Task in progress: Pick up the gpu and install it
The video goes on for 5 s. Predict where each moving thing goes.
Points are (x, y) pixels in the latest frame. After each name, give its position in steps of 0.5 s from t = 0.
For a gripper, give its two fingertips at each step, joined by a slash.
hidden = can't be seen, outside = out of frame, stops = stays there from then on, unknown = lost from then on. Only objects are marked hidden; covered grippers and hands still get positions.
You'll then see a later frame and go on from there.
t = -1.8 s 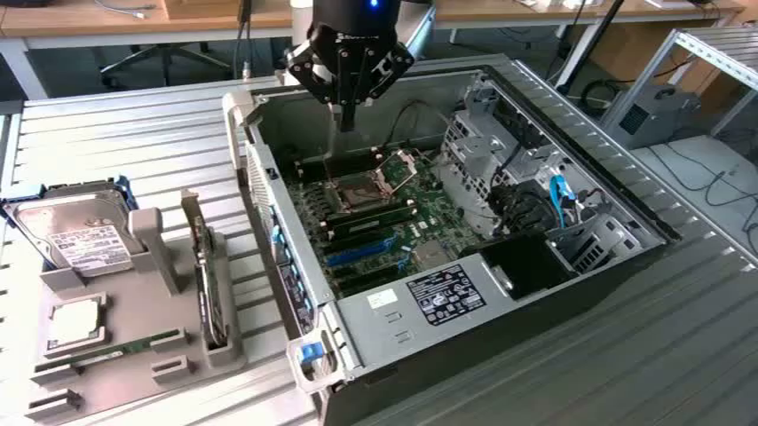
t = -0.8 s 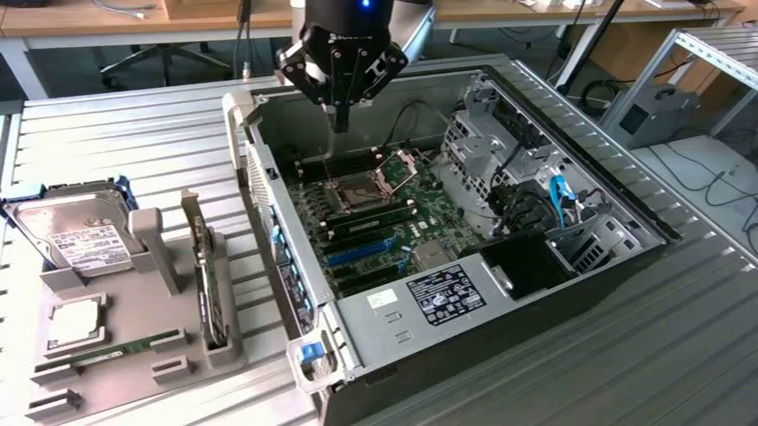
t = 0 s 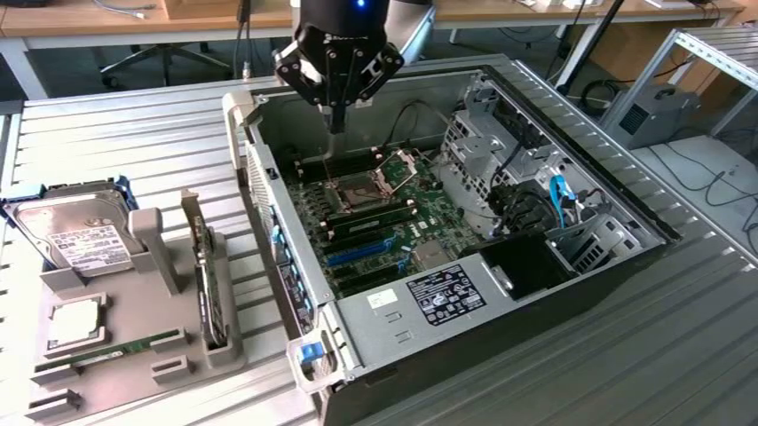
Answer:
gripper: (336, 127)/(336, 127) (335, 127)/(334, 127) (334, 128)/(333, 128) (333, 128)/(332, 128) (330, 128)/(330, 128) (325, 129)/(325, 129) (323, 130)/(322, 130) (320, 130)/(320, 130) stops

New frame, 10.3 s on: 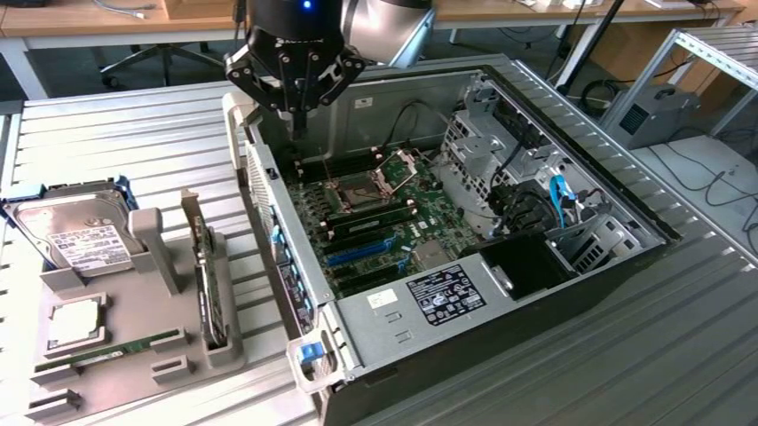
gripper: (299, 134)/(299, 134) (298, 134)/(298, 134) (298, 134)/(297, 134) (297, 134)/(296, 134) (295, 135)/(294, 135) (293, 135)/(292, 135) (291, 135)/(290, 135) (290, 135)/(289, 135) (288, 136)/(288, 136) stops

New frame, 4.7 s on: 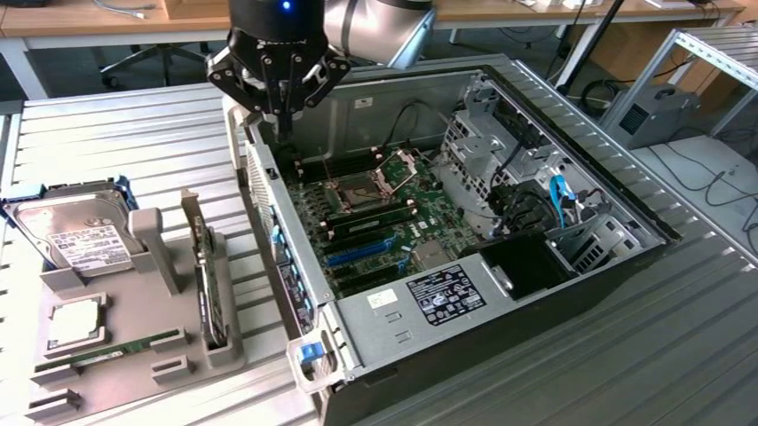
gripper: (285, 136)/(285, 136) (282, 137)/(282, 137) (278, 137)/(278, 137) (274, 138)/(274, 138) (270, 139)/(269, 139) (264, 140)/(263, 140) (260, 141)/(259, 141) (256, 141)/(255, 141) (254, 142)/(253, 142) stops

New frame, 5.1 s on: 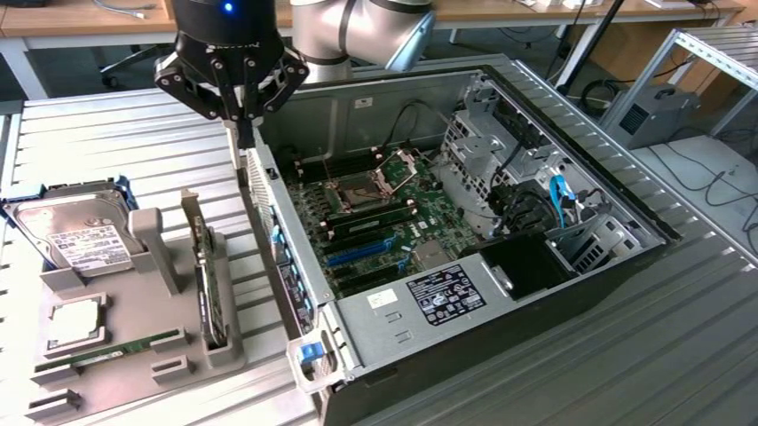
gripper: (248, 143)/(248, 143) (246, 143)/(245, 143) (243, 144)/(242, 144) (238, 145)/(237, 145) (234, 145)/(233, 145) (230, 146)/(229, 146) (227, 147)/(226, 147) (224, 147)/(224, 147) (221, 148)/(221, 148) (218, 148)/(217, 148) (214, 149)/(213, 149)

